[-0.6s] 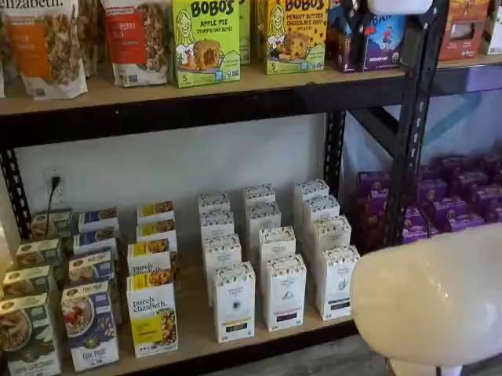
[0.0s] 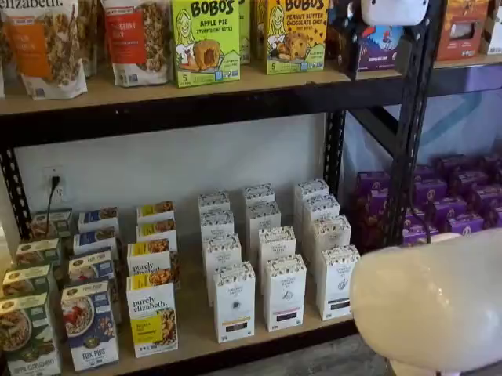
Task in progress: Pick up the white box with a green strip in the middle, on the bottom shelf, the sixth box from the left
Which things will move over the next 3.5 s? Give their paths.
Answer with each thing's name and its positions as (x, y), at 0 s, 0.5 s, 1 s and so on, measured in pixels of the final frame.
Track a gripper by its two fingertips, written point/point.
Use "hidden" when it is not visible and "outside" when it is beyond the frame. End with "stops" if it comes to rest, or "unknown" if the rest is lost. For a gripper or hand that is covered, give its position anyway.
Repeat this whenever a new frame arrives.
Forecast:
white gripper with black fingers: (355, 75)/(406, 74) (351, 118)/(400, 117) (347, 160)/(394, 160) (341, 198)/(386, 198) (332, 233)/(376, 233) (323, 267)/(365, 267) (326, 286)/(367, 285) (330, 298)/(371, 296)

